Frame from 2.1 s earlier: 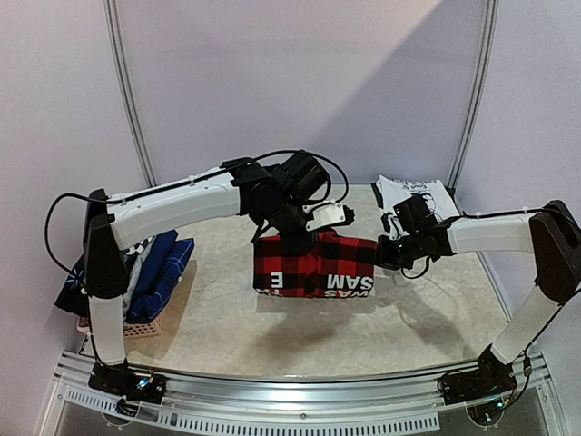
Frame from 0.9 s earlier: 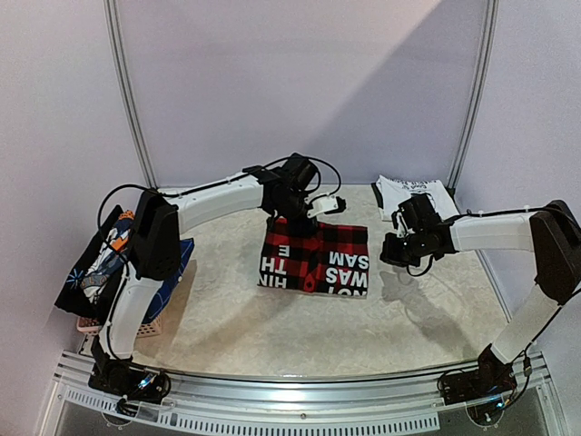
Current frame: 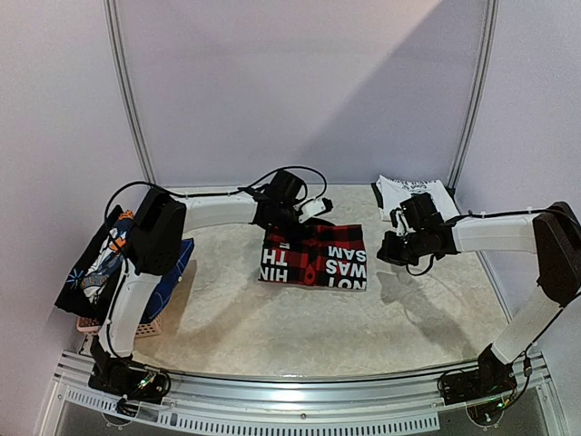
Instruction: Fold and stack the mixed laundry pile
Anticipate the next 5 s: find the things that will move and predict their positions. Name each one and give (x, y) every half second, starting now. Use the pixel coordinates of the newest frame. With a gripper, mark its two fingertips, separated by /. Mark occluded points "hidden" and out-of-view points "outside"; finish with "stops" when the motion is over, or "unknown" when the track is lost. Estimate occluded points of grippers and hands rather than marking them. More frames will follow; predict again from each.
robot's left gripper: (302, 218)/(309, 234) (281, 182)/(299, 203) (277, 236)/(289, 246) (282, 252)/(293, 260) (283, 259)/(292, 266) (285, 261)/(294, 268) (281, 266)/(290, 272) (276, 269)/(285, 275) (278, 241)/(292, 248) (285, 232)/(298, 238) (280, 235)/(292, 239)
robot's right gripper: (378, 255)/(380, 256) (366, 239)/(368, 240) (335, 234)/(336, 235) (317, 240)/(318, 241) (310, 242)/(311, 242) (315, 243)/(316, 243) (321, 240)/(322, 240) (328, 230)/(329, 231) (333, 212)/(334, 213) (334, 218)/(336, 219) (341, 225)/(342, 226)

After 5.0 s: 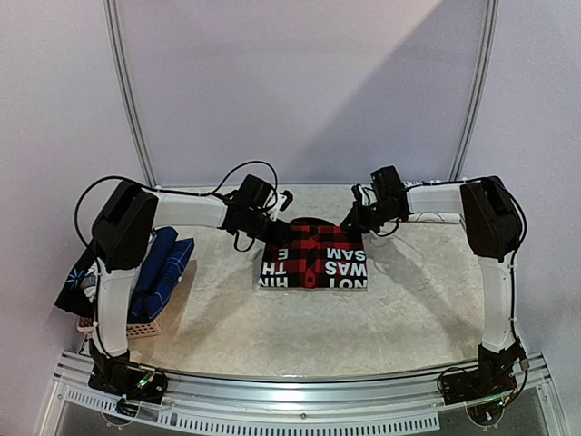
robot's left gripper: (279, 234)/(291, 239) (274, 237)/(285, 241) (274, 234)/(285, 238) (290, 241)/(301, 247) (298, 253)/(308, 259) (300, 262)/(309, 268) (295, 264)/(305, 270) (313, 271)/(322, 288) (334, 281)/(338, 302) (351, 285)/(353, 304) (355, 281)/(355, 295)
robot's right gripper: (342, 227)/(343, 227) (344, 229)/(345, 230) (346, 224)/(347, 225) (332, 231)/(333, 231) (326, 258)/(328, 258) (325, 266)/(327, 266) (333, 271)/(335, 271) (345, 256)/(356, 258) (375, 255)/(398, 263) (385, 257)/(409, 268) (386, 256)/(410, 268)

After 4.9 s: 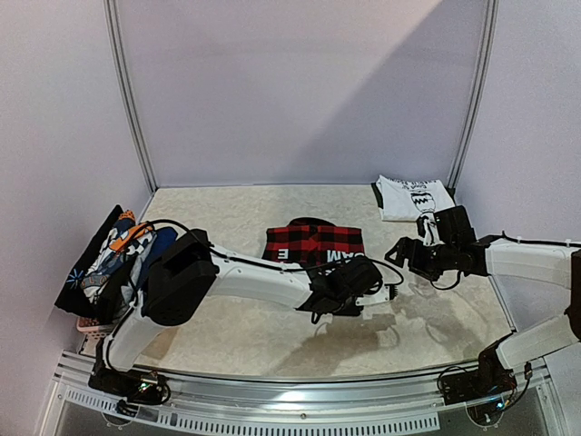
red and black plaid shirt: (313, 255) (313, 255) (308, 253) (308, 254) (309, 254) (310, 254) (313, 251) (325, 240) (344, 223) (369, 206) (387, 189)
robot's left gripper: (355, 282)/(355, 296) (355, 284)/(355, 284) (346, 275)/(346, 275) (345, 276)/(345, 276) (346, 276)/(346, 276) (346, 275)/(348, 278) (328, 268)/(341, 294) (304, 263)/(327, 294) (293, 264)/(318, 293) (287, 270)/(312, 298) (287, 272)/(312, 299)
robot's right gripper: (386, 257)/(410, 268) (383, 260)/(406, 271) (365, 250)/(386, 265) (351, 248)/(367, 266) (347, 248)/(355, 261) (348, 252)/(349, 254) (347, 242)/(347, 243) (358, 224)/(358, 224) (369, 202)/(370, 202) (394, 182)/(394, 182) (404, 163)/(405, 163)

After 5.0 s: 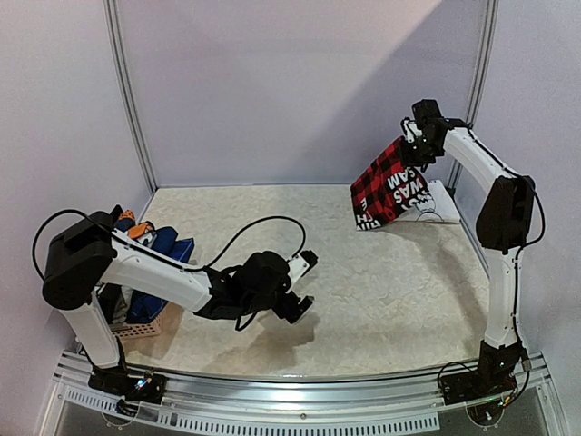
red and black plaid shirt: (389, 188) (399, 184) (415, 186) (416, 191) stops
robot's left gripper: (287, 272)/(312, 299) (287, 277)/(311, 303) (286, 279)/(309, 305) (287, 281)/(311, 307) (288, 281)/(312, 308) (290, 282)/(312, 308) (290, 283)/(313, 309) (292, 283)/(314, 308) (291, 279)/(314, 303) stops
robot's right gripper: (405, 161)/(406, 161) (416, 158)/(417, 158) (441, 162)/(441, 162) (440, 169)/(441, 169) (441, 179)/(450, 179) (436, 172)/(460, 175) (429, 190)/(451, 194) (414, 223)/(433, 224) (411, 233)/(430, 234) (406, 219)/(424, 221) (401, 207)/(418, 210)

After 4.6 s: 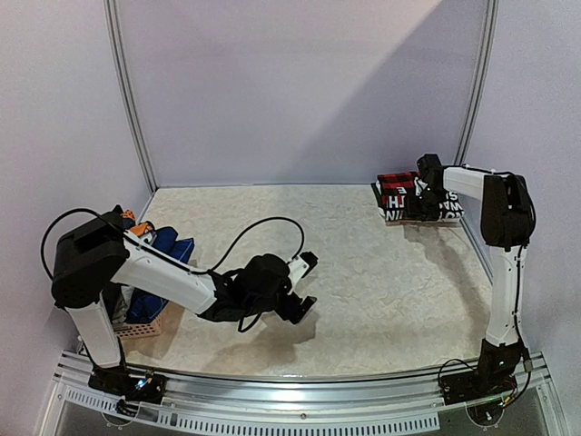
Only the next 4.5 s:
robot's left gripper: (290, 276)/(314, 299) (289, 274)/(314, 298) (291, 273)/(315, 296) (290, 273)/(314, 296) (290, 273)/(314, 297) (285, 265)/(311, 288) (264, 247)/(292, 269) (231, 245)/(263, 264) (217, 243)/(250, 257) (202, 239)/(237, 252)
robot's right gripper: (405, 217)/(422, 219) (401, 212)/(418, 215) (404, 198)/(421, 202) (400, 187)/(411, 191) (398, 193)/(411, 198) (400, 173)/(415, 178) (386, 177)/(404, 181) (393, 205)/(419, 211) (407, 217)/(432, 224) (409, 213)/(434, 219)

